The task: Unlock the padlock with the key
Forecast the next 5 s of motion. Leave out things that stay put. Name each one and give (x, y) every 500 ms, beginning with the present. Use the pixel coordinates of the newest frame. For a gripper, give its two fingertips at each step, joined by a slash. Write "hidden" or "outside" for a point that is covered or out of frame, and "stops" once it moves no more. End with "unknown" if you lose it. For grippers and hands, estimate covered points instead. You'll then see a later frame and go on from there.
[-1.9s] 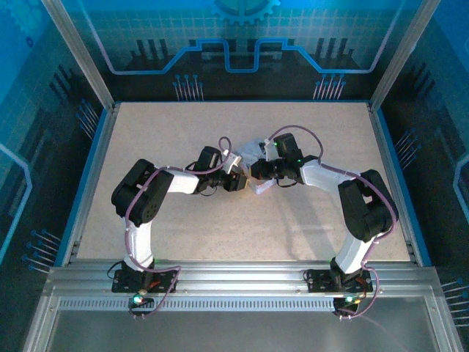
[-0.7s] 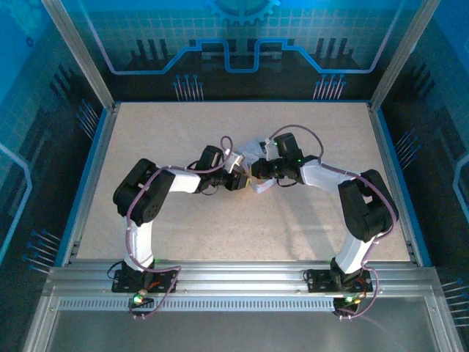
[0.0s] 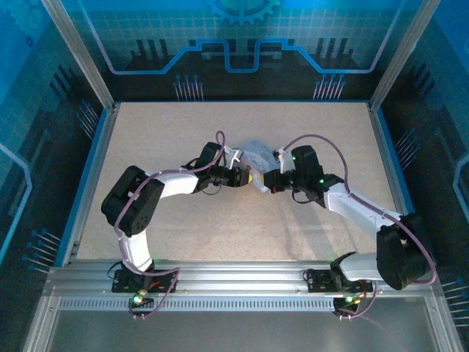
robot's left gripper: (247, 178)/(250, 179) (245, 181)/(248, 180) (243, 182)/(246, 181) (244, 181)/(246, 180) (244, 181)/(246, 180) (244, 181)/(246, 180) (244, 181)/(246, 180) (243, 180)/(246, 179) (243, 179)/(246, 178) (244, 179)/(246, 177) (239, 185)/(247, 180)
robot's right gripper: (263, 178)/(263, 178) (262, 194)/(262, 194) (262, 189)/(262, 189) (255, 195)/(255, 195) (254, 191)/(254, 191) (254, 191)/(254, 191) (253, 189)/(253, 189) (252, 187)/(252, 187) (250, 183)/(250, 183) (250, 184)/(250, 184) (250, 191)/(250, 191)

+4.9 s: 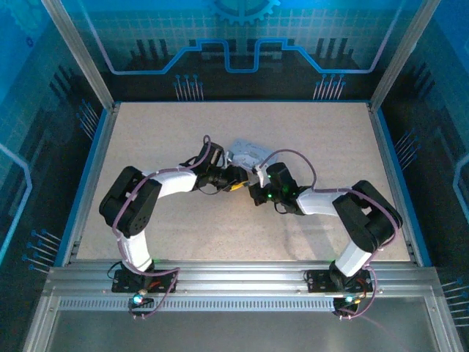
robot's left gripper: (242, 184)/(248, 180) (226, 179)/(234, 171) (229, 188)/(235, 180) (237, 192)/(242, 184) (241, 193)/(246, 186) (244, 191)/(247, 186) (246, 189)/(247, 188) (246, 188)/(246, 187) (246, 185)/(246, 185) (245, 182)/(246, 182) (246, 181)/(246, 181)
robot's right gripper: (250, 188)/(250, 188) (250, 194)/(250, 194) (249, 195)/(249, 195) (248, 196)/(248, 196) (248, 196)/(248, 196) (248, 194)/(248, 194) (249, 192)/(252, 193) (256, 184)/(269, 181) (255, 204)/(263, 181) (255, 197)/(257, 181) (252, 192)/(254, 182)

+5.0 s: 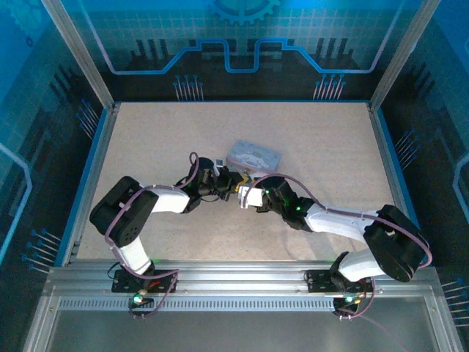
blue and pink tin box: (254, 163) (254, 163) (254, 162) (254, 161) (253, 164) (252, 166) (254, 167) (256, 168) (257, 169) (256, 170) (251, 172)
small teal padlock: (247, 180) (247, 179) (246, 179) hidden hidden hidden (255, 187) (260, 189) (262, 194) stops
robot's left gripper: (246, 181)/(246, 181) (246, 181)/(246, 181) (246, 181)/(246, 180) (246, 178)/(246, 178) (246, 180)/(246, 179) (237, 190)/(241, 181) (210, 173)/(221, 161) (216, 167)/(230, 159) (227, 158)/(241, 151) (226, 163)/(238, 157) (217, 169)/(229, 163)
robot's right gripper: (252, 192)/(254, 182) (251, 188)/(252, 183) (251, 183)/(251, 182) (251, 180)/(251, 180) (250, 182)/(250, 182) (252, 192)/(252, 192) (261, 193)/(261, 193) (265, 196)/(265, 196) (264, 202)/(264, 202) (265, 203)/(265, 203) (267, 205)/(271, 205)

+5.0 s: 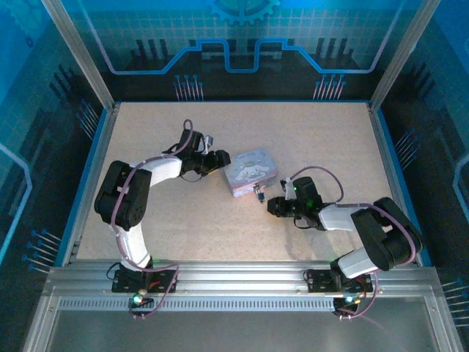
small teal padlock: (260, 195) (260, 196) (259, 197) (256, 198) (256, 199) (256, 200) (253, 200) (251, 200) (252, 199) (256, 196) (260, 192)
small metal key: (262, 202) (262, 202) (260, 203) (257, 204) (256, 204) (255, 205) (251, 206) (246, 206) (249, 205) (252, 202) (256, 198)
robot's right gripper: (267, 205)/(271, 205) (262, 194)/(272, 192) (252, 190)/(262, 189) (249, 191)/(256, 189) (250, 193)/(256, 191) (251, 193)/(256, 192) (252, 195)/(256, 194) (253, 196)/(255, 195) (255, 195)/(255, 195) (261, 192)/(261, 192) (264, 189)/(264, 189)

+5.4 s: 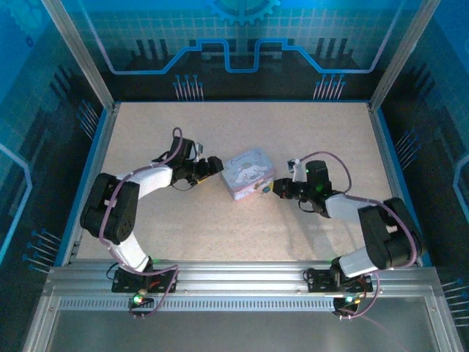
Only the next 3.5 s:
small teal padlock: (266, 188) (278, 205) (278, 217) (278, 227) stops
small metal key: (262, 194) (275, 211) (276, 224) (278, 235) stops
robot's left gripper: (206, 177)/(221, 169) (190, 157)/(209, 148) (186, 155)/(204, 145) (181, 154)/(200, 144) (146, 157)/(170, 147) (135, 171)/(161, 164) (145, 172)/(170, 168) (155, 165)/(179, 165)
robot's right gripper: (271, 185)/(271, 185) (282, 201)/(282, 201) (282, 223)/(282, 223) (279, 212)/(287, 213) (299, 176)/(323, 178) (306, 176)/(330, 176) (301, 167)/(325, 163) (301, 166)/(325, 162)

